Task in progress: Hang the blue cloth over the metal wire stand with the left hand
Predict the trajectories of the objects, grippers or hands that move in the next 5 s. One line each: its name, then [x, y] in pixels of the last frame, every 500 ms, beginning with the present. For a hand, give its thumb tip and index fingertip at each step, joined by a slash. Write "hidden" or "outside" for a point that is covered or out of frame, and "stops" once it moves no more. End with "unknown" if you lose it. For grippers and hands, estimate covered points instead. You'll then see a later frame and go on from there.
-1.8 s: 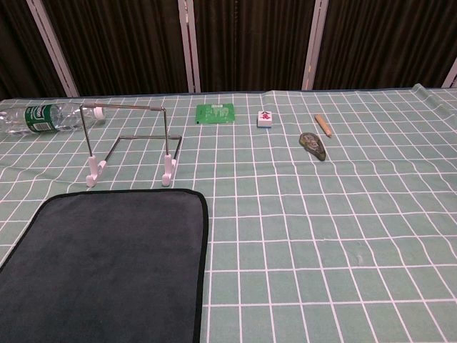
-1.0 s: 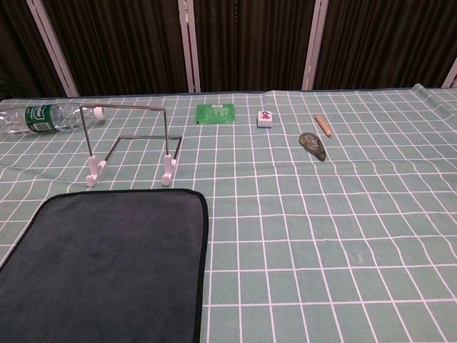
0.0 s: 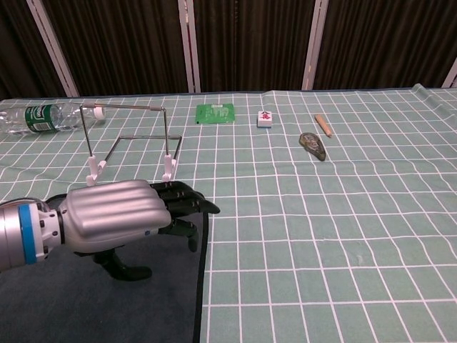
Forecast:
blue and grey cloth: [106, 272] [106, 272] [106, 272] [104, 272] [102, 272] [98, 272] [89, 271] [77, 269] [67, 264] [58, 259] [52, 260]
left robot hand: [151, 272]/[193, 250] [179, 272]/[213, 259] [185, 279]/[216, 269] [186, 274]/[201, 270] [182, 270]/[188, 269] [170, 268]/[176, 266] [137, 264]/[143, 261] [87, 264]/[94, 261] [39, 265]/[46, 262] [8, 269]/[11, 265] [0, 273]/[0, 269]

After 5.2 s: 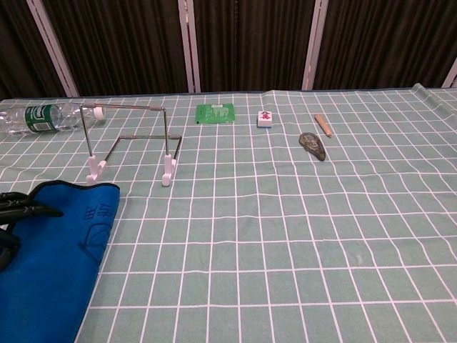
left robot hand: [0, 274]/[0, 271] [0, 273]/[0, 266] [0, 254]/[0, 236] [0, 298]/[0, 281] [0, 334]/[0, 320] [0, 342]/[0, 330] [0, 342]/[0, 329] [0, 340]/[0, 323] [0, 314]/[8, 294] [5, 210]/[30, 192] [74, 204]/[109, 162]

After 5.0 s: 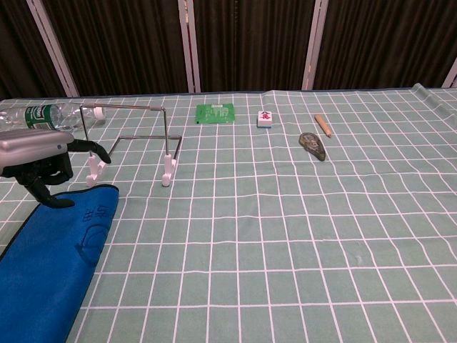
blue and grey cloth: [50, 265] [50, 265] [50, 265] [50, 265] [49, 266] [50, 267] [60, 246] [86, 171] [100, 105] [120, 92] [127, 104]
left robot hand: [74, 204]/[109, 162] [89, 204]/[113, 181] [99, 207]/[117, 192] [101, 208]/[114, 196] [98, 207]/[105, 197] [95, 205]/[103, 196] [83, 167]/[91, 158] [68, 81]/[78, 70] [89, 24]/[99, 14] [117, 9]/[127, 3] [130, 31]/[141, 20]

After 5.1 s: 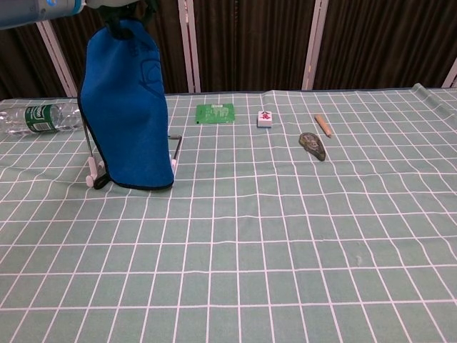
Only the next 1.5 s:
blue and grey cloth: [128, 106] [129, 127] [129, 136] [130, 138]
left robot hand: [132, 35]/[144, 24] [145, 77]/[157, 65] [128, 92]/[141, 70] [90, 91]/[105, 52]

